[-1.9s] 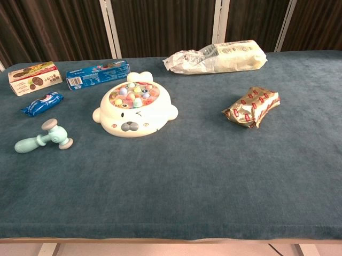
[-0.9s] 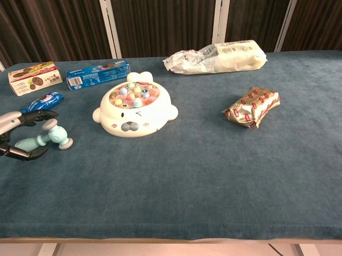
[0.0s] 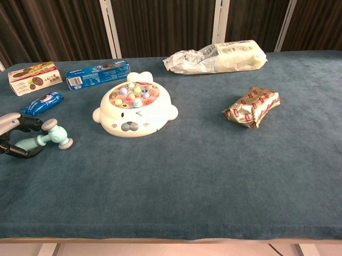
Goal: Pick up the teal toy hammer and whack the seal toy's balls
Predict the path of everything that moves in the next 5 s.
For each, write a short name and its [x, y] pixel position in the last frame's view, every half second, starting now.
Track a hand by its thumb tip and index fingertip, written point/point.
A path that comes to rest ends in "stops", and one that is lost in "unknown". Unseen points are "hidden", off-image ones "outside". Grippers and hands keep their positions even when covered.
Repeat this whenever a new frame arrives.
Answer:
teal toy hammer: [46, 138] [46, 137] [46, 137] [45, 138] [42, 138] [37, 126] [31, 109] [41, 95] [81, 79] [110, 76] [118, 82]
five-fingered robot hand: [44, 146]/[45, 126] [44, 143]/[47, 125] [45, 142]/[48, 124] [44, 142]/[47, 125] [41, 140]/[45, 126] [37, 130]/[40, 115] [32, 114]/[33, 98] [42, 99]/[43, 83] [81, 83]/[83, 69] [110, 79]/[111, 68] [118, 85]/[119, 74]

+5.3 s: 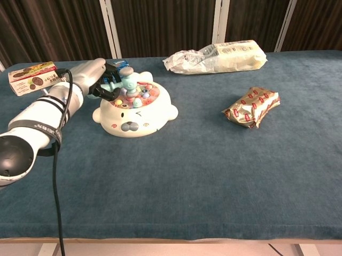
teal toy hammer: [119, 85] [115, 78] [110, 79] [107, 81] [93, 92] [77, 122] [75, 129] [72, 132] [72, 133] [71, 135] [74, 137]
five-fingered robot hand: [118, 89]/[119, 77] [116, 82]/[116, 70] [110, 82]/[111, 71] [107, 85]/[108, 73] [93, 96]/[95, 83] [75, 127]/[78, 113] [75, 134]/[78, 119] [74, 138]/[77, 123] [74, 138]/[78, 122] [74, 140]/[81, 120] [77, 143]/[86, 120]

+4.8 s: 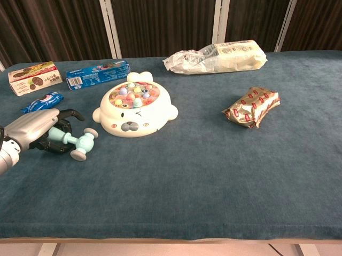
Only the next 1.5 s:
teal toy hammer: [72, 140] [79, 132] [70, 136] [70, 136]
five-fingered robot hand: [74, 145]/[84, 119] [82, 140]/[89, 121] [83, 135]/[84, 117] [79, 129]/[83, 112]

